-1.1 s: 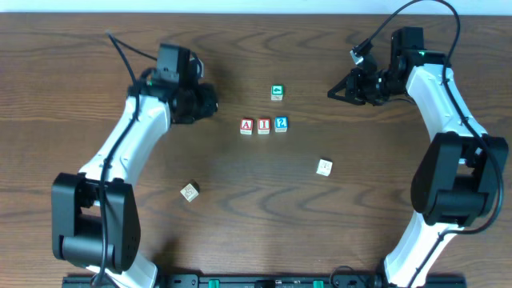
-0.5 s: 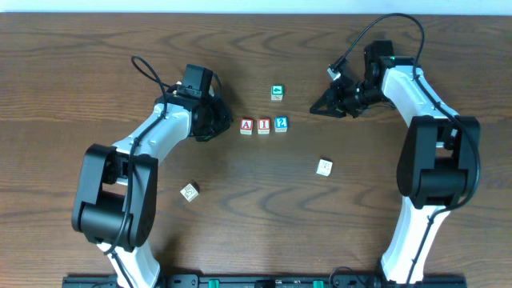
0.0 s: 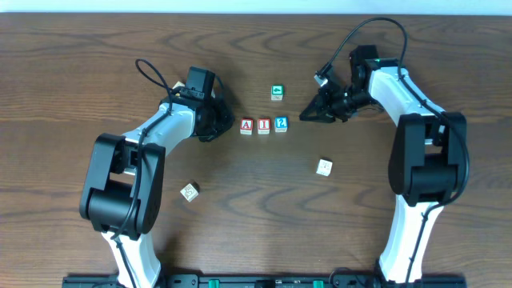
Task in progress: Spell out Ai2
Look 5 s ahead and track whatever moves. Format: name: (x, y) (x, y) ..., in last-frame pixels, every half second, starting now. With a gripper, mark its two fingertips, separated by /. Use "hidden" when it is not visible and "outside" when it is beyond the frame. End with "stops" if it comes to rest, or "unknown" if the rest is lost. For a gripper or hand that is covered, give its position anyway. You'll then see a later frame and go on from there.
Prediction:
robot's left gripper: (229, 125)/(230, 125) (234, 125)/(234, 124) (238, 126)/(239, 126) (245, 124)/(245, 124) (246, 125)/(246, 125) (246, 128)/(246, 127) (233, 126)/(234, 126) (224, 91)/(224, 90) (177, 102)/(217, 100) (170, 117)/(211, 115) (83, 162)/(132, 150)
robot's right gripper: (302, 117)/(302, 117) (292, 126)/(292, 126) (286, 126)/(286, 126) (286, 125)/(286, 125) (285, 124)/(285, 124) (285, 125)/(285, 125) (293, 127)/(293, 127) (322, 58)/(322, 58) (333, 105)/(374, 89) stops

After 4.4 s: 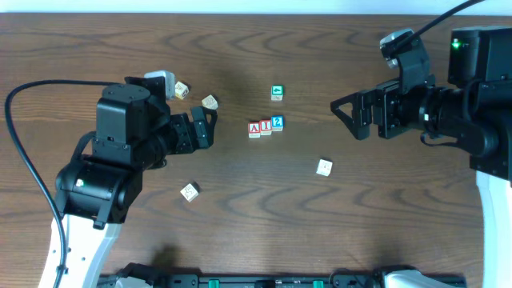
robot's left gripper: (174, 117)/(214, 114) (89, 151)/(139, 141) (93, 193)/(135, 178) (107, 197)/(145, 184) (113, 194)/(152, 183) stops
robot's right gripper: (333, 106)/(375, 92) (333, 107)/(375, 92) (333, 107)/(375, 92) (333, 107)/(375, 92) (333, 107)/(375, 92) (333, 107)/(375, 92) (344, 108)/(390, 94) (371, 161)/(427, 134) (357, 207)/(403, 186) (345, 215)/(386, 195) (333, 220)/(368, 199)

